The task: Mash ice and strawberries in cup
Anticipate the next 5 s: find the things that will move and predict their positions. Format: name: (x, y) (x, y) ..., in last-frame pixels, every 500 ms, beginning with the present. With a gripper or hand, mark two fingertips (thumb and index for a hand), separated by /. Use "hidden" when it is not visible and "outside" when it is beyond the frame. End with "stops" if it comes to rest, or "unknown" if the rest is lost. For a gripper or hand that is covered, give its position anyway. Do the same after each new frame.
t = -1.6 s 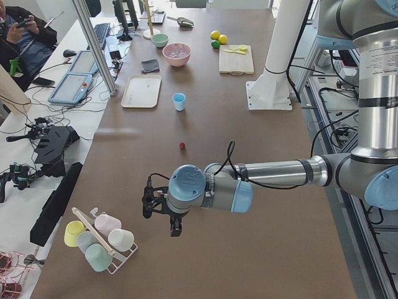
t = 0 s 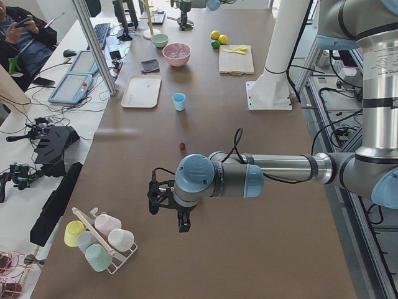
robot's left gripper: (181, 224)/(180, 198) (181, 225)/(180, 199) (181, 225)/(180, 199) (182, 226)/(180, 199) (184, 224)/(182, 198) (184, 224)/(183, 198) (184, 226)/(183, 199) (185, 226)/(183, 200) (186, 227)/(184, 201) stops
robot's right gripper: (183, 31)/(182, 25) (181, 43)/(183, 35) (179, 47)/(182, 39) (177, 49)/(181, 42) (177, 53)/(181, 45) (178, 55)/(181, 48) (179, 57)/(182, 51) stops

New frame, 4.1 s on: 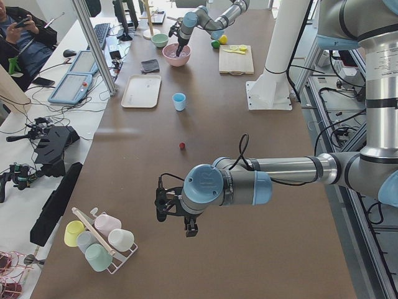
clear ice cube: (178, 55) (178, 55) (178, 55) (178, 55) (178, 55) (177, 55) (175, 54) (176, 67) (177, 79) (178, 89) (176, 91)
robot's right gripper: (178, 57)/(180, 52) (177, 56)/(180, 52) (178, 56)/(180, 52) (179, 58)/(181, 54) (179, 57)/(181, 55) (178, 56)/(180, 54) (175, 56)/(176, 54) (170, 72)/(171, 70) (177, 85)/(178, 82) (177, 91)/(178, 88) (176, 92)/(176, 90)

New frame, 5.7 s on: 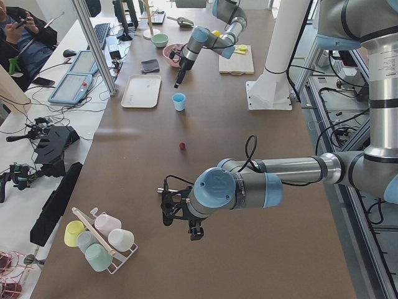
hand on the left: (17, 23)/(24, 27) (16, 23)/(23, 26) (28, 25)/(35, 27) (42, 27)/(50, 28) (53, 31)/(61, 33) (62, 37)/(71, 40) (70, 39)/(78, 42) (73, 39)/(81, 43) stops
hand on the right: (27, 13)/(25, 21) (27, 14)/(24, 22) (36, 17)/(37, 21) (45, 19)/(51, 19) (56, 24)/(63, 23) (67, 30)/(75, 30) (74, 31)/(80, 31) stops
robot's left gripper: (191, 230)/(188, 203) (192, 231)/(189, 203) (195, 231)/(192, 203) (195, 226)/(192, 199) (195, 225)/(192, 198) (195, 226)/(192, 198) (200, 227)/(197, 200) (201, 227)/(198, 200) (194, 224)/(192, 197) (190, 221)/(189, 194) (191, 222)/(190, 195)
robot's right gripper: (176, 88)/(178, 81) (165, 63)/(170, 56) (163, 45)/(166, 37) (164, 48)/(170, 40) (164, 45)/(170, 38) (164, 45)/(170, 38) (168, 51)/(174, 44) (170, 51)/(175, 44) (172, 48)/(178, 42) stops

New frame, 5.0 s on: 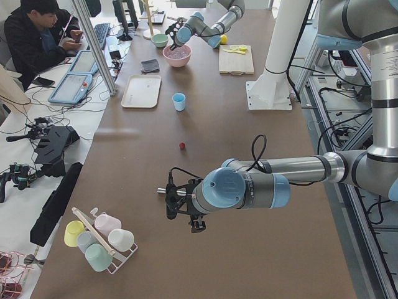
clear ice cube: (171, 51) (171, 51) (171, 51) (171, 51) (171, 50) (170, 49) (171, 54) (173, 62) (179, 83) (181, 93) (179, 94)
robot's right gripper: (174, 49)/(179, 43) (174, 49)/(179, 44) (173, 50)/(178, 45) (173, 50)/(177, 45) (174, 48)/(178, 44) (174, 48)/(177, 45) (171, 46)/(174, 43) (175, 63)/(177, 60) (179, 85)/(180, 83) (182, 96)/(183, 94) (179, 94)/(180, 92)

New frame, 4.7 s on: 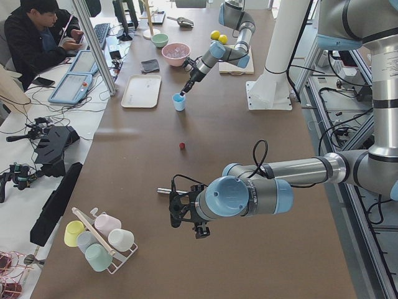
robot's right gripper: (181, 96)/(182, 94) (178, 94)/(179, 92) (178, 95)/(179, 92) (176, 89)/(179, 81) (168, 61)/(172, 54) (166, 49)/(171, 41) (170, 49)/(175, 41) (173, 54)/(178, 47) stops

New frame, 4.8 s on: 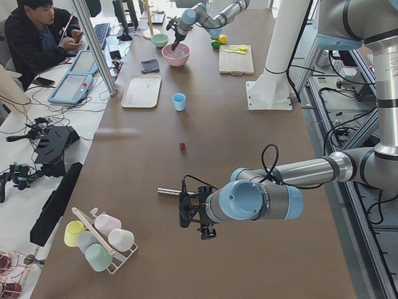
clear ice cube: (175, 52) (175, 52) (175, 52) (174, 54) (172, 56) (171, 59) (172, 76) (174, 91) (176, 93) hidden hidden
robot's left gripper: (200, 228)/(198, 201) (200, 228)/(198, 201) (200, 229)/(199, 201) (201, 229)/(199, 202) (201, 229)/(199, 202) (201, 229)/(199, 202) (201, 227)/(200, 200) (203, 228)/(201, 201) (205, 230)/(202, 203) (199, 226)/(198, 199) (174, 189)/(174, 167)
robot's right gripper: (174, 51)/(177, 46) (175, 53)/(178, 48) (176, 54)/(178, 50) (175, 52)/(177, 49) (173, 50)/(174, 48) (171, 58)/(173, 56) (172, 82)/(173, 80) (175, 92)/(175, 90) (177, 95)/(178, 92) (176, 93)/(176, 86) (172, 64)/(172, 57)

